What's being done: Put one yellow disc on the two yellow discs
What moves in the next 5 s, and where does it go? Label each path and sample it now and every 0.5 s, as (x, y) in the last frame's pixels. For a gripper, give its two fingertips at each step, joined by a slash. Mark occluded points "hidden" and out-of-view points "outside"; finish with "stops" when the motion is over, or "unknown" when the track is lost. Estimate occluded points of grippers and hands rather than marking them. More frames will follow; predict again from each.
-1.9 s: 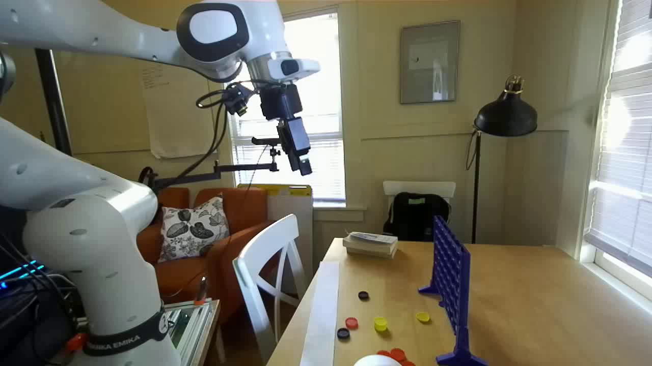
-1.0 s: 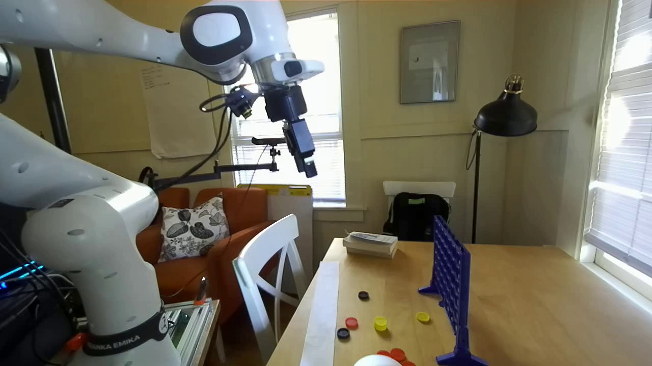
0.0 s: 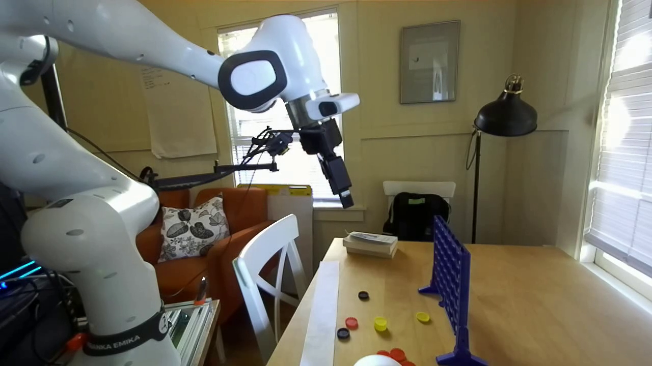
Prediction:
gripper: (350, 206)/(340, 194) (350, 209)/(340, 197) (353, 227)/(341, 207) (360, 231)/(343, 212) (370, 252)/(354, 233) (372, 278)/(361, 257) (373, 282)/(362, 260) (375, 280)/(361, 261) (385, 285)/(368, 268) (396, 287)/(376, 271) (408, 300)/(389, 283)

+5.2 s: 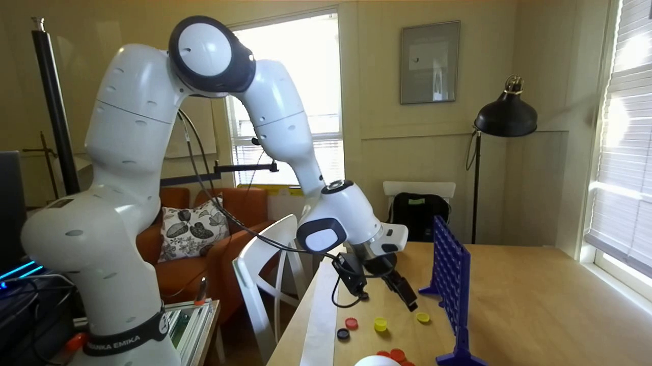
yellow disc: (423, 317) (423, 317) (423, 317) (423, 317) (423, 317) (423, 317) (423, 317) (423, 316) (415, 318) (407, 319) (393, 319)
gripper: (413, 307)/(394, 288) (420, 311)/(401, 292) (421, 314)/(403, 294) (424, 315)/(405, 294) (426, 315)/(408, 295) (429, 317)/(410, 297) (428, 319)/(412, 301) (429, 318)/(417, 306) (426, 315)/(419, 308) (412, 320)/(405, 313) (398, 321)/(391, 314)

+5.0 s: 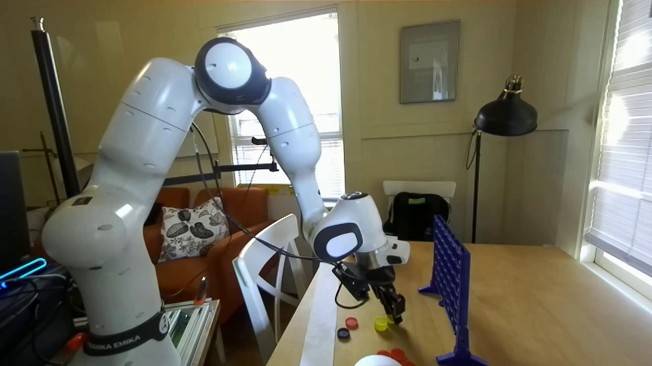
yellow disc: (393, 319) (393, 311) (387, 306) (379, 305) (376, 308) (376, 308) (375, 315) (376, 318) stops
gripper: (398, 321)/(391, 314) (399, 314)/(392, 307) (394, 307)/(387, 300) (384, 307)/(377, 300) (383, 310)/(376, 303) (383, 311)/(376, 303) (381, 318)/(375, 310) (382, 320)/(376, 313) stops

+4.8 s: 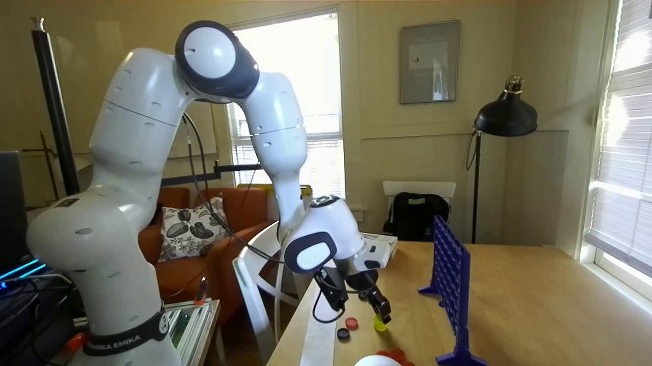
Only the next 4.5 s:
gripper: (387, 320)/(380, 312) (386, 321)/(379, 313) (387, 320)/(380, 313) (388, 319)/(381, 311) (388, 320)/(381, 312) (388, 320)/(381, 312) (388, 320)/(381, 312) (391, 324)/(376, 308) (391, 322)/(374, 303) (392, 308)/(375, 289)

